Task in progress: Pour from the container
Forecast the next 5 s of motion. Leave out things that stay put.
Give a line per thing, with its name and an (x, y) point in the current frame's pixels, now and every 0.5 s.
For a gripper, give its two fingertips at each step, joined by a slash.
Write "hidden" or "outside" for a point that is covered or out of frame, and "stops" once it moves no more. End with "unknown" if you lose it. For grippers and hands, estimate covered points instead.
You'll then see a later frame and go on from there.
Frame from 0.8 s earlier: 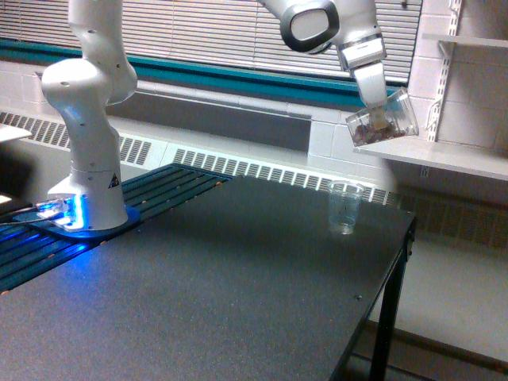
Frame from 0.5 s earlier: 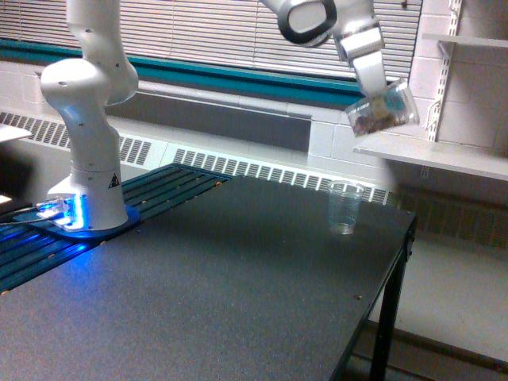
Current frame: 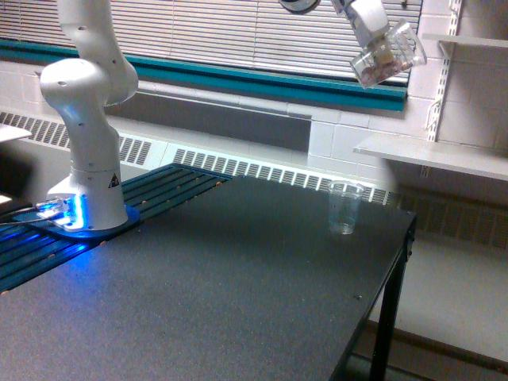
clear plastic container: (388, 56) (383, 86) (365, 103) (347, 119) (330, 130) (318, 140) (314, 148) (318, 153) (323, 152) (325, 150) (326, 149)
small reddish pieces: (380, 72) (374, 98) (356, 114) (337, 129) (319, 140) (307, 149) (304, 156) (309, 159) (314, 158) (321, 157) (337, 191)
gripper: (388, 67)/(388, 67) (384, 93)/(383, 93) (371, 111)/(370, 111) (346, 127)/(345, 126) (330, 137)/(329, 136) (318, 145)/(317, 144) (311, 154)/(310, 153) (318, 160)/(316, 158) (321, 158)/(320, 157) (325, 155)/(324, 154) (325, 155)/(324, 154)

